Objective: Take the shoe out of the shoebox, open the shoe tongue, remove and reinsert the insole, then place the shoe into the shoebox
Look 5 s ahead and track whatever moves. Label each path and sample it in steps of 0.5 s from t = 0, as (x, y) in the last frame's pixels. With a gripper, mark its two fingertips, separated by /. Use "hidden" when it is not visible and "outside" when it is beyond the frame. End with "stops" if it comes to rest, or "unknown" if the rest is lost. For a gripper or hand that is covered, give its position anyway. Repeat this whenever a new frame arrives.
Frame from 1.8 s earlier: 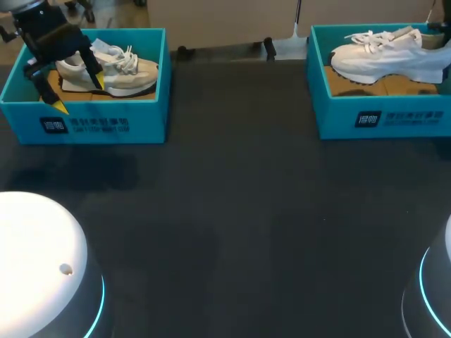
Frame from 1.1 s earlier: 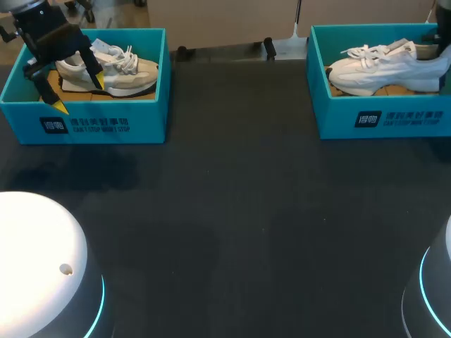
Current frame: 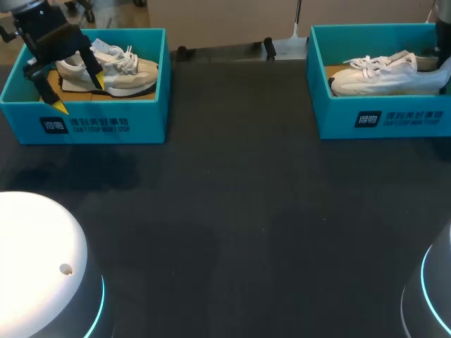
white sneaker: (392, 78) (393, 83) (392, 91) (391, 96) stops
robot's left gripper: (99, 90)/(68, 113) (99, 90)/(68, 113) (99, 90)/(68, 113) (99, 90)/(68, 113) (99, 90)/(68, 113) (99, 90)/(68, 113) (99, 90)/(68, 113) (99, 90)/(68, 113) (99, 90)/(68, 113) (99, 90)/(68, 112) (72, 64)/(36, 80)
robot's right gripper: (446, 78)/outside (445, 83)/(450, 82) (443, 92)/(449, 92) (440, 100)/(445, 99) (440, 101)/(445, 101) (437, 104)/(444, 103) (426, 96)/outside (423, 82)/outside (418, 88)/outside (412, 97)/(450, 96) (412, 97)/(450, 96)

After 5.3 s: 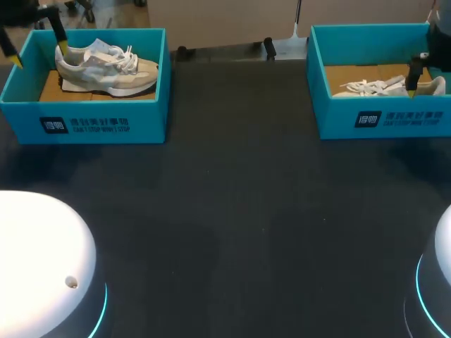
robot's left gripper: (62, 55)/(24, 66) (65, 52)/(27, 62) (63, 56)/(26, 59) (65, 51)/(29, 54) (66, 50)/(30, 50) (64, 48)/(30, 47) (58, 52)/(27, 49) (61, 45)/(31, 44) (67, 49)/(39, 47) (71, 56)/(43, 55) (75, 61)/(48, 60)

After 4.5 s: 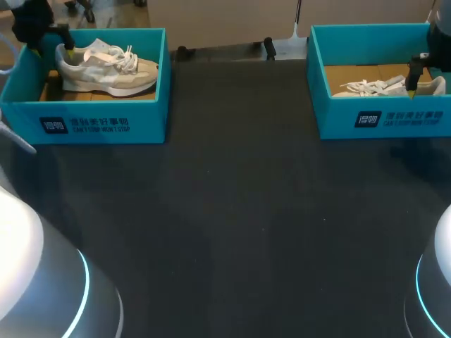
beige and white sneaker: (106, 70) (106, 70) (106, 70) (106, 70) (106, 70) (105, 67) (102, 57) (97, 45) (90, 28) (81, 12) (76, 3)
robot's left gripper: (71, 56)/(43, 55) (75, 61)/(48, 60) (78, 67)/(52, 66) (79, 69)/(55, 68) (74, 66)/(54, 66) (66, 67)/(60, 67) (62, 63)/(56, 63) (54, 48)/(49, 48) (46, 33)/(40, 33) (33, 13)/(27, 13) (24, 3)/(18, 2)

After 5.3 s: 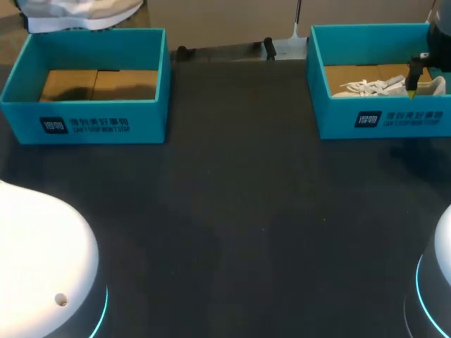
beige and white sneaker: (79, 2) (81, 18) (79, 26) (95, 54) (110, 81) (124, 107) (133, 121) (145, 134) (174, 171) (193, 196) (211, 213)
robot's left gripper: (24, 4)/(17, 4) (21, 18)/(13, 17) (18, 25)/(11, 24) (37, 60)/(29, 59) (55, 89)/(47, 88) (56, 94)/(49, 92) (69, 118)/(61, 116) (81, 133)/(73, 131) (109, 167)/(101, 165) (124, 178)/(117, 176) (144, 206)/(137, 203)

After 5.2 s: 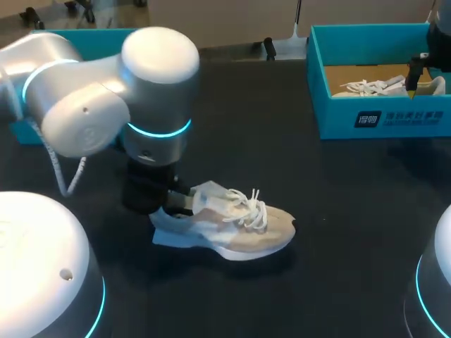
beige and white sneaker: (222, 223) (232, 231) (242, 239) (245, 240) stops
robot's left gripper: (153, 210)/(146, 208) (169, 218)/(162, 216) (179, 223)/(173, 221) (185, 224)/(178, 222) (186, 225)/(179, 223) (201, 226)/(170, 220) (197, 203)/(154, 205) (168, 191)/(124, 203) (151, 186)/(110, 208) (129, 174)/(96, 206) (114, 193)/(90, 227)

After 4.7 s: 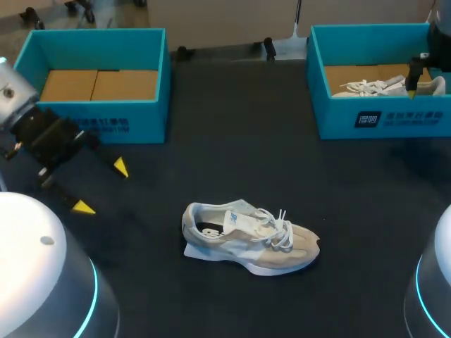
robot's left gripper: (125, 178)/(96, 210) (109, 196)/(87, 231) (116, 199)/(99, 232) (121, 204)/(107, 237) (136, 207)/(123, 240) (137, 208)/(126, 240) (153, 208)/(142, 238) (160, 209)/(150, 239) (174, 210)/(166, 239) (182, 211)/(175, 240) (192, 215)/(184, 243)

